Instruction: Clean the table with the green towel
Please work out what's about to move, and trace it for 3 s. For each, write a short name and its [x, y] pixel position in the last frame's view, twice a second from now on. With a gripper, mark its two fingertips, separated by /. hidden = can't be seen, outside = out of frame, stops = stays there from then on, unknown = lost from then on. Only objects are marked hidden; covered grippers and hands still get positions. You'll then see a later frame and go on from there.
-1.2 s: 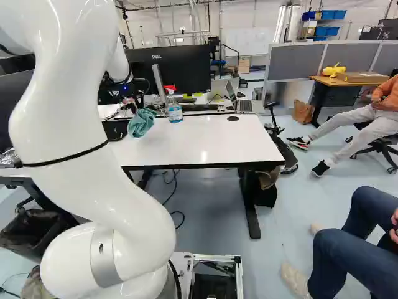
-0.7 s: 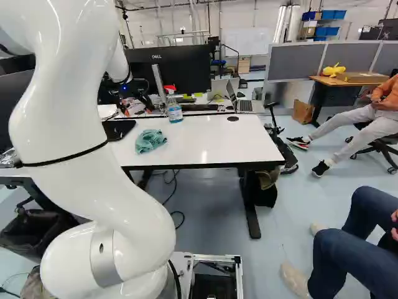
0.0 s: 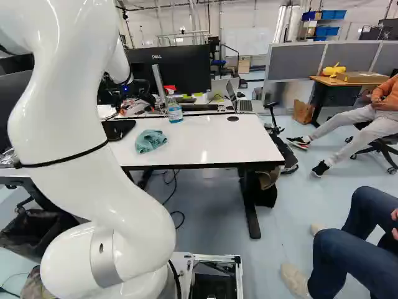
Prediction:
robot's right gripper: [130, 115]/[156, 112] [134, 116]/[159, 113] [141, 119]/[166, 116] [149, 123]/[174, 120] [158, 128]/[183, 127] [164, 134]/[190, 133] [168, 139]/[194, 138]

